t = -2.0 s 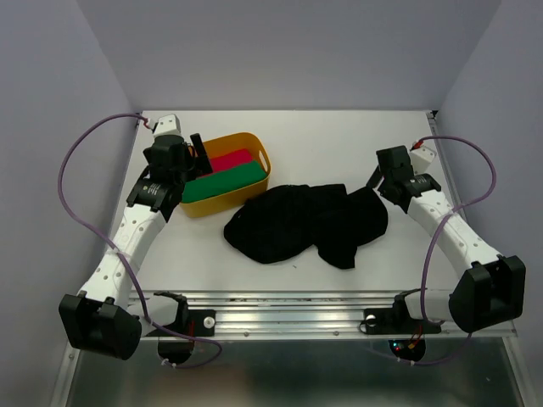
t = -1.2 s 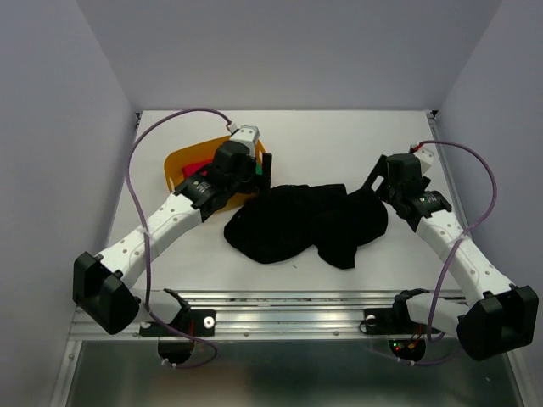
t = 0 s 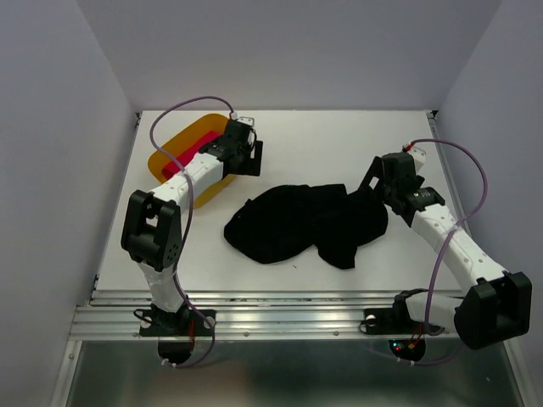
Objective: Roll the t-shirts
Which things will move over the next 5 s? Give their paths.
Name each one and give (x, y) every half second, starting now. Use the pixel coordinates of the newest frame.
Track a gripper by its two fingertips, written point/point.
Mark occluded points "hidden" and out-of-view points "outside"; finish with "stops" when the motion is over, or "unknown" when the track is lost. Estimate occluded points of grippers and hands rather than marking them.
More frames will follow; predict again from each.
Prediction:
black t-shirt: (305, 222) (305, 222) (305, 222) (305, 222) (305, 222) (305, 222) (306, 222) (311, 207) (316, 132) (311, 144) (296, 200)
yellow plastic basket: (196, 159) (195, 158) (185, 146) (181, 137) (180, 128) stops
rolled red t-shirt: (192, 155) (190, 154) (182, 139) (183, 128) (184, 120) (184, 120) (184, 120) (184, 120) (184, 120) hidden (184, 120)
rolled green t-shirt: (204, 165) (202, 165) (192, 152) (186, 142) (183, 133) stops
robot's left gripper: (231, 168)/(256, 171) (219, 181)/(244, 184) (194, 174)/(218, 173) (186, 160)/(210, 158) (191, 150)/(215, 148) (236, 195)/(262, 194) (224, 240)/(248, 233) (246, 224)/(246, 224) (224, 103)/(224, 103) (199, 94)/(199, 94) (218, 147)/(242, 141)
robot's right gripper: (367, 183)/(394, 196) (362, 184)/(389, 195) (358, 183)/(385, 193) (356, 184)/(383, 193) (350, 190)/(377, 198) (337, 200)/(363, 206) (339, 209)/(365, 216) (352, 223)/(352, 223) (380, 113)/(380, 113) (409, 104)/(409, 104) (353, 174)/(377, 177)

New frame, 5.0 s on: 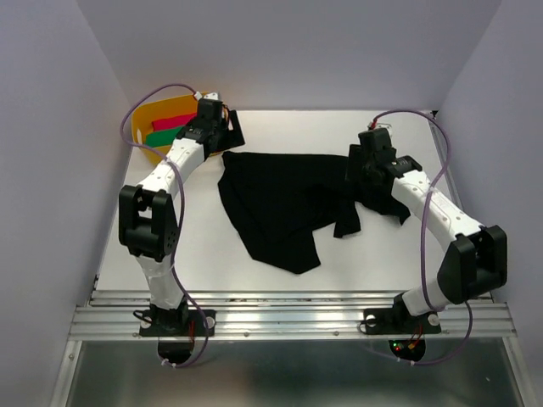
black t-shirt: (296, 200) (296, 200) (296, 200) (296, 200) (296, 200) (296, 200) (289, 203) (282, 206) (281, 203) (284, 191) (308, 179)
robot's left gripper: (218, 147)/(242, 141) (252, 217)/(271, 214) (266, 236)/(280, 232) (266, 237)/(281, 232) (274, 230)/(274, 230) (266, 207)/(266, 207) (235, 155)/(235, 155) (231, 152)/(231, 152) (234, 153)/(234, 153) (226, 91)/(226, 91) (207, 85)/(207, 85)
robot's right gripper: (353, 174)/(377, 177) (355, 191)/(380, 198) (351, 192)/(376, 200) (350, 193)/(375, 200) (350, 195)/(375, 203) (351, 199)/(376, 208) (357, 210)/(381, 222) (380, 212)/(392, 226) (378, 210)/(379, 211) (408, 103)/(408, 103) (446, 97)/(446, 97)

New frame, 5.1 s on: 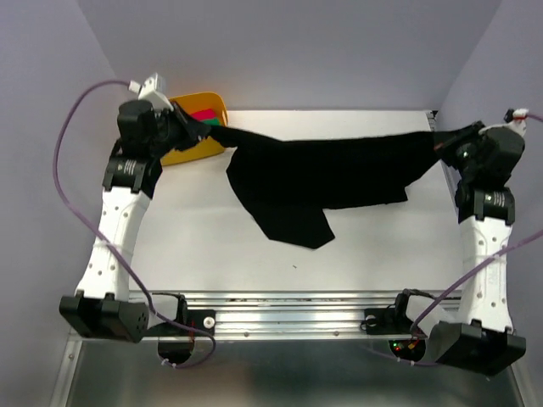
black t-shirt: (315, 176) (317, 206) (317, 206) (317, 206) (317, 206) (319, 206) (326, 204) (326, 203) (326, 202) (326, 202) (322, 200)
robot's left gripper: (209, 127)/(209, 127) (209, 236)/(225, 224) (209, 244)/(228, 231) (219, 251)/(240, 238) (217, 253)/(238, 240) (240, 222)/(240, 222) (242, 192)/(242, 192) (237, 192)/(237, 192) (234, 192)/(234, 192) stops
robot's right gripper: (438, 132)/(438, 132) (401, 216)/(413, 233) (395, 213)/(411, 234) (392, 212)/(408, 233) (391, 210)/(406, 231) (389, 212)/(404, 234) (381, 236)/(394, 260) (386, 241)/(392, 258) (391, 243)/(391, 245) (393, 238)/(398, 251) (398, 241)/(399, 244)

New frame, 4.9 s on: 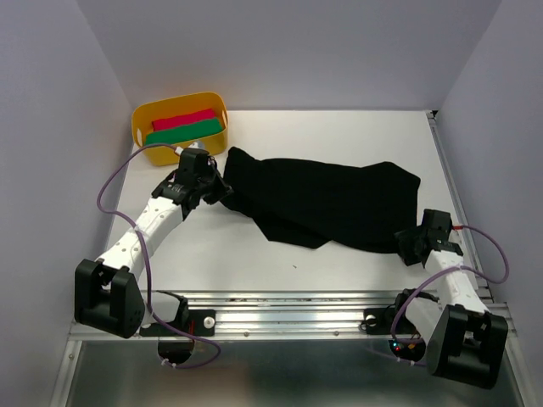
black t-shirt: (326, 202) (310, 195) (296, 188) (297, 166) (291, 133) (267, 163) (280, 193) (300, 216) (303, 212) (304, 211) (301, 219)
robot's left gripper: (232, 190)/(232, 190) (228, 187)/(228, 187) (210, 140)/(210, 140) (195, 100)/(195, 100) (136, 45)/(136, 45) (40, 49)/(40, 49) (141, 26)/(141, 26) (254, 107)/(254, 107) (259, 104)/(259, 104) (255, 119)/(255, 119) (243, 137)/(243, 137)
robot's right gripper: (396, 240)/(401, 253) (401, 231)/(401, 231) (419, 174)/(419, 174) (431, 120)/(431, 120) (471, 62)/(471, 62) (511, 90)/(511, 90) (481, 131)/(481, 131) (425, 191)/(425, 191) (419, 175)/(419, 175) (417, 172)/(417, 172) (411, 192)/(411, 192)

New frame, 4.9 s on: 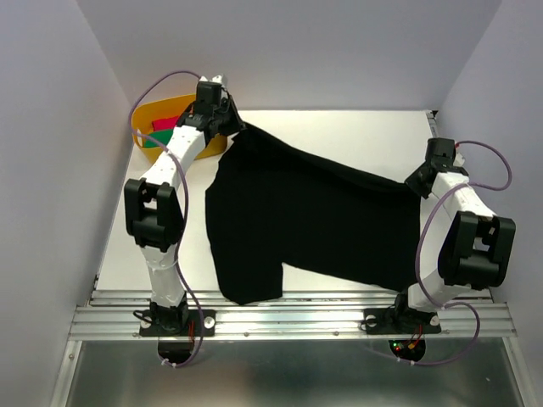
black t-shirt: (301, 218) (301, 223) (301, 226) (301, 226) stops
robot's left gripper: (245, 128)/(245, 128) (243, 171)/(243, 171) (244, 162)/(244, 162) (243, 184)/(243, 184) (239, 191)/(239, 191) (238, 193)/(238, 193) (236, 193)/(236, 193) (234, 192)/(234, 192) (234, 192)/(234, 192) (233, 193)/(233, 193) (229, 203)/(229, 203)
robot's right gripper: (412, 189)/(412, 189) (408, 204)/(408, 204) (409, 204)/(409, 204) (409, 205)/(409, 205) (405, 204)/(415, 213) (371, 191)/(383, 198) (285, 207)/(296, 210) (259, 206)/(268, 209) (261, 208)/(261, 208) (265, 205)/(265, 205) (271, 221)/(271, 221)

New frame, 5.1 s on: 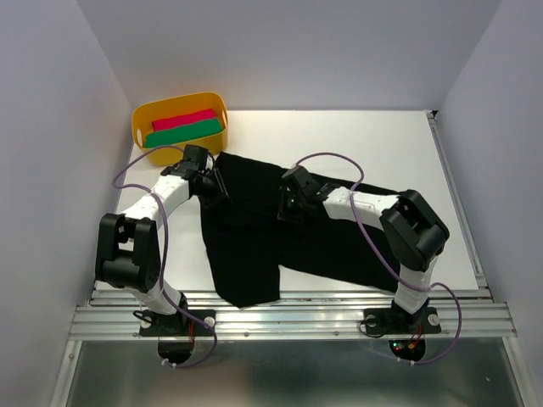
black t-shirt: (297, 229) (297, 229) (297, 229) (300, 225) (305, 205) stops
robot's left gripper: (223, 206)/(232, 202) (220, 192)/(230, 187) (238, 190)/(243, 189) (241, 184)/(245, 183) (247, 166)/(251, 165) (241, 159)/(247, 157) (243, 151)/(248, 149) (243, 153)/(249, 151) (243, 155)/(248, 154) (241, 154)/(248, 152) (247, 159)/(254, 157)
robot's right gripper: (272, 222)/(272, 222) (286, 217)/(299, 219) (363, 194)/(372, 200) (385, 203)/(394, 211) (389, 178)/(399, 187) (424, 184)/(432, 195) (414, 194)/(419, 201) (416, 197)/(416, 197) (417, 194)/(417, 194) (408, 212)/(412, 218) (418, 192)/(420, 195)

